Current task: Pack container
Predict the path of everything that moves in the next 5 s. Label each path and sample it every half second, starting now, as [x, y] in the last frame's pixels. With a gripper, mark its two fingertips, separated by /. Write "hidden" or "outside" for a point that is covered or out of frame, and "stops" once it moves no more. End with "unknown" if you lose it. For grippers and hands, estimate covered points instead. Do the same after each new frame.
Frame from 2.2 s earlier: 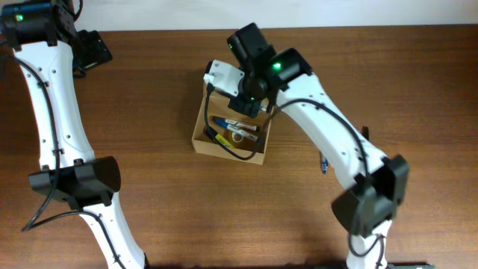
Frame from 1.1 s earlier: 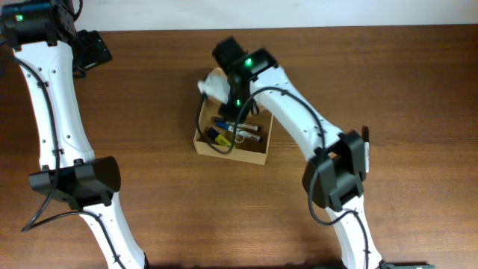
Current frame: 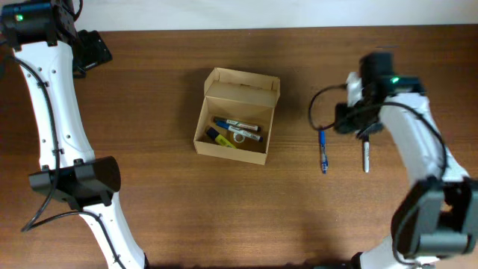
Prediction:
blue pen: [323, 150] [323, 150] [322, 150] [313, 116] [290, 76] [265, 101] [240, 125] [230, 135] stops
robot's right gripper: [336, 128]/[351, 128] [325, 143]/[338, 144] [320, 152]/[324, 152] [315, 129]/[315, 129] [252, 79]/[253, 78] [228, 120]/[228, 119] [233, 137]/[233, 135] [240, 106]/[249, 91] [399, 55]/[420, 52] [377, 131]/[396, 132] [365, 142]/[383, 143]

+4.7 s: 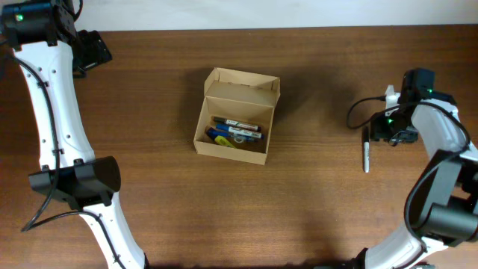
slim grey marker with black cap: [366, 149] [369, 150] [370, 151] hidden hidden hidden [233, 143] hidden hidden hidden hidden
robot's left gripper: [59, 79]/[99, 60] [59, 79]/[99, 60] [59, 79]/[99, 60] [59, 79]/[99, 60] [59, 79]/[99, 60] [59, 79]/[99, 60] [59, 79]/[99, 60] [59, 79]/[99, 60] [117, 63]/[119, 62] [157, 74]/[157, 74] [164, 89]/[164, 89]
robot's right gripper: [372, 136]/[391, 138] [363, 145]/[380, 146] [371, 148]/[371, 148] [342, 88]/[343, 88] [232, 99]/[232, 98] [230, 135]/[230, 134] [232, 145]/[233, 137] [221, 121]/[228, 107] [319, 44]/[319, 44] [308, 99]/[308, 99] [268, 90]/[268, 90]

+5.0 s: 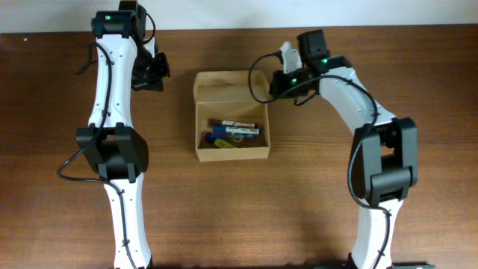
cardboard box: [232, 116] [231, 117] [230, 116] [230, 110] [229, 104] [230, 101] [231, 101] [233, 105] [236, 111] [234, 123] [233, 123]
robot's left gripper: [164, 89]/[164, 89] [167, 89]/[167, 89] [187, 102]/[187, 102] [196, 88]/[196, 88] [198, 84]/[198, 84] [203, 66]/[203, 66] [200, 50]/[200, 50] [205, 64]/[205, 64] [200, 53]/[200, 53] [202, 55]/[202, 55] [189, 80]/[189, 80]
robot's right gripper: [268, 90]/[268, 90] [283, 91]/[283, 91] [281, 101]/[281, 101] [265, 98]/[265, 98] [259, 88]/[259, 88] [261, 72]/[261, 72] [266, 56]/[266, 56] [270, 64]/[270, 64] [261, 75]/[261, 75] [268, 94]/[268, 94] [254, 115]/[254, 115]

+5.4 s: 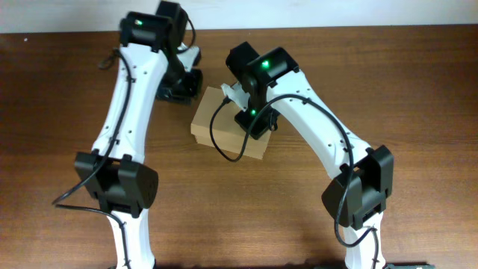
robot's left gripper: [192, 105]/[192, 105] [202, 130]/[202, 130] [199, 129]/[199, 129] [154, 68]/[154, 68] [95, 56]/[99, 56] [80, 129]/[86, 128] [76, 177]/[108, 169] [76, 184]/[125, 171] stops
robot's right gripper: [257, 133]/[257, 133] [259, 143]/[259, 143] [254, 123]/[254, 123] [284, 38]/[284, 38] [347, 15]/[347, 15] [449, 104]/[450, 104] [395, 173]/[400, 173] [365, 177]/[415, 177] [365, 177]/[415, 178] [379, 153]/[427, 162] [362, 160]/[402, 169]

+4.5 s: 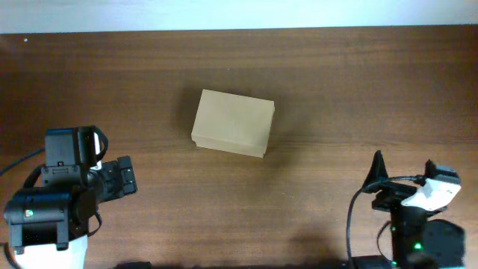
robot's left gripper: [76, 184]/[125, 172] [76, 184]/[125, 172] [76, 184]/[125, 172] [76, 184]/[125, 172] [75, 191]/[124, 178] [60, 157]/[107, 139] [86, 168]/[126, 152] [96, 178]/[134, 163] stops
robot's right gripper: [379, 153]/[427, 162] [362, 160]/[402, 169] [356, 163]/[395, 172] stops

